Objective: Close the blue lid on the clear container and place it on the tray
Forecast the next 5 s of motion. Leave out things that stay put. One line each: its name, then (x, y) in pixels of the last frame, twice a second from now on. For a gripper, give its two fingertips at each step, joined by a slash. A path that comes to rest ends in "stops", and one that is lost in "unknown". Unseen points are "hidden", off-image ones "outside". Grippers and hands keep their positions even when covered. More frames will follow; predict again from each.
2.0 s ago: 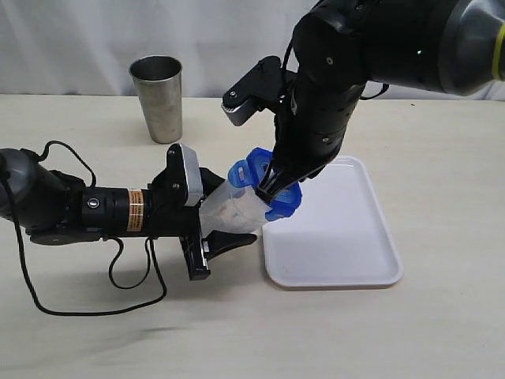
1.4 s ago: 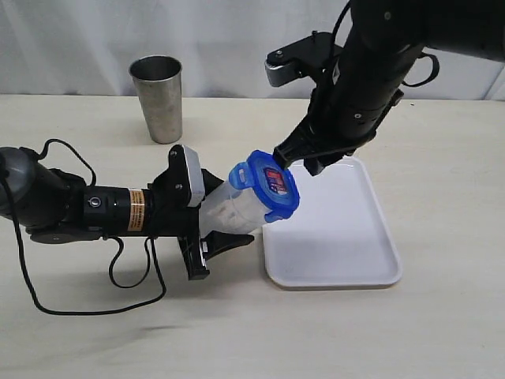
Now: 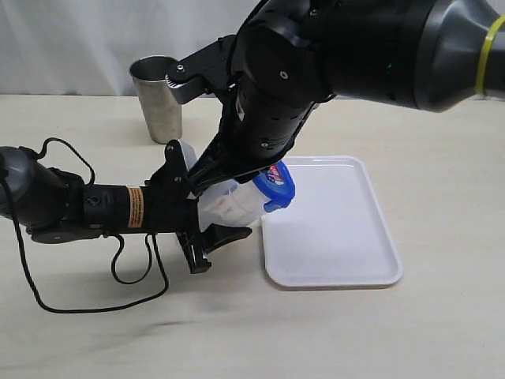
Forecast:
clear plastic container: (239, 200) (241, 205) (246, 208) (252, 197) (247, 204) (246, 204) (247, 204) (246, 204) (245, 203) (245, 203) (248, 199)
blue lid: (265, 178) (273, 190) (283, 195) (273, 169) (259, 169) (261, 172) (266, 175) (267, 177) (270, 178) (270, 177) (269, 169)
robot's left gripper: (238, 192)/(251, 233) (234, 191)/(247, 234) (241, 194)/(252, 240) (253, 182)/(266, 227) (253, 182)/(267, 226) (249, 188)/(263, 230) (252, 188)/(265, 231) (246, 191)/(260, 233) (246, 191)/(259, 233) (243, 191)/(258, 232) (256, 182)/(269, 226)
robot's right gripper: (233, 188)/(253, 173) (250, 199)/(267, 181) (213, 169)/(233, 153) (248, 155)/(279, 142) (238, 162)/(268, 149) (275, 180)/(300, 164) (307, 183)/(332, 165) (231, 164)/(260, 151) (227, 185)/(255, 165) (232, 186)/(254, 167) (274, 82)/(289, 71)

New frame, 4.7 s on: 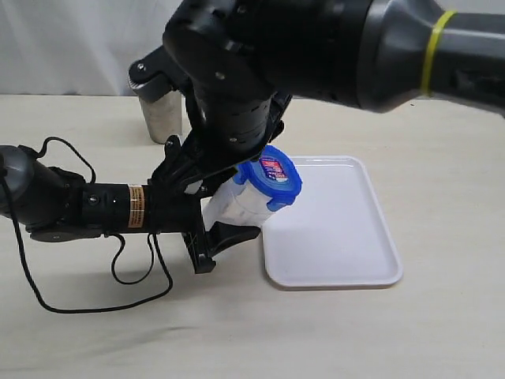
clear plastic container: (245, 203) (250, 197) (253, 191) (253, 187) (252, 182) (252, 181) stops
blue lid: (268, 175) (270, 165) (271, 157) (270, 152) (267, 147) (267, 145) (266, 143) stops
robot's left gripper: (245, 190)/(259, 232) (260, 177)/(273, 221) (259, 173)/(273, 218) (258, 170)/(273, 214) (256, 166)/(272, 208) (256, 165)/(272, 207) (255, 162)/(272, 204) stops
robot's right gripper: (219, 173)/(249, 148) (308, 58)/(312, 55) outside outside outside outside outside outside outside outside outside

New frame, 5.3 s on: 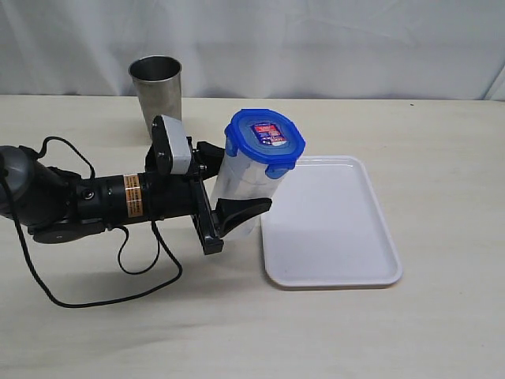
clear plastic container: (250, 178) (250, 177) (287, 134) (294, 144) (300, 153) (306, 159) (315, 165) (336, 171) (357, 176) (347, 189) (334, 198)
blue lid: (265, 141) (266, 141) (319, 125) (322, 158) (325, 192) (337, 198) (351, 193) (368, 176) (386, 159) (376, 163) (361, 168)
robot's left gripper: (254, 161)/(271, 202) (254, 160)/(271, 202) (285, 116)/(295, 164) (306, 117)/(283, 155) (324, 139)/(290, 166) (329, 147)/(293, 171) (326, 138)/(307, 182) (375, 135)/(396, 182) (373, 170)/(393, 208) (341, 183)/(354, 220) (339, 191)/(346, 228)

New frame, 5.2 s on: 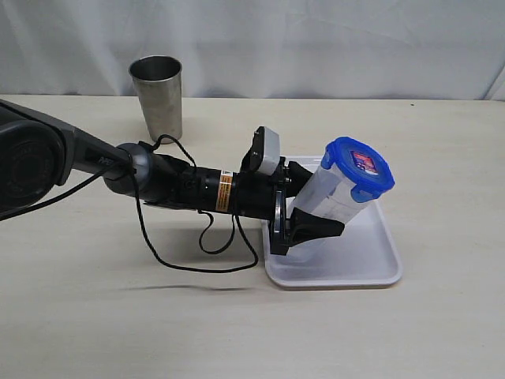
clear plastic container: (333, 199) (333, 199) (333, 199) (333, 199) (329, 200) (326, 187) (325, 169) (324, 172) (325, 178) stops
blue lid: (359, 167) (358, 167) (358, 167) (358, 167) (345, 163) (336, 148) (332, 131) (331, 135) (333, 141) stops
robot's left gripper: (339, 191)/(346, 228) (339, 191)/(346, 228) (339, 191)/(346, 228) (339, 190)/(346, 228) (339, 190)/(346, 227) (337, 188)/(344, 225) (336, 151)/(350, 186) (332, 159)/(344, 195) (334, 165)/(347, 200) (329, 165)/(347, 209) (304, 172)/(316, 216)
robot's right gripper: outside outside outside outside (378, 187)/(381, 188) (382, 173)/(385, 173) (400, 144)/(403, 144) (403, 148)/(406, 148) stops

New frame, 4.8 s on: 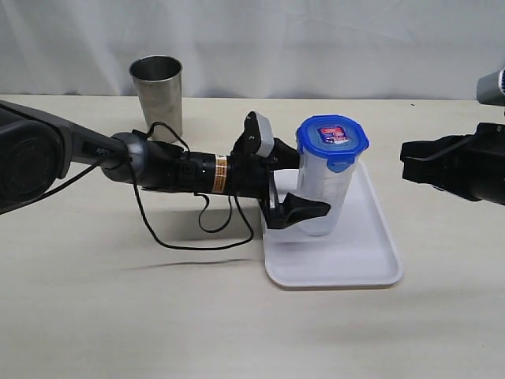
robot's left gripper: (316, 163)/(332, 207) (286, 173)/(297, 214) (278, 192)/(279, 194) (273, 147)/(273, 147) (220, 98)/(220, 98) (160, 74)/(160, 74) (105, 35)/(105, 35) (105, 35)/(105, 35) (92, 20)/(92, 20) outside outside
robot's right gripper: (402, 151)/(405, 151) (402, 151)/(405, 151) (405, 145)/(408, 145) (448, 123)/(452, 123) outside outside outside stops

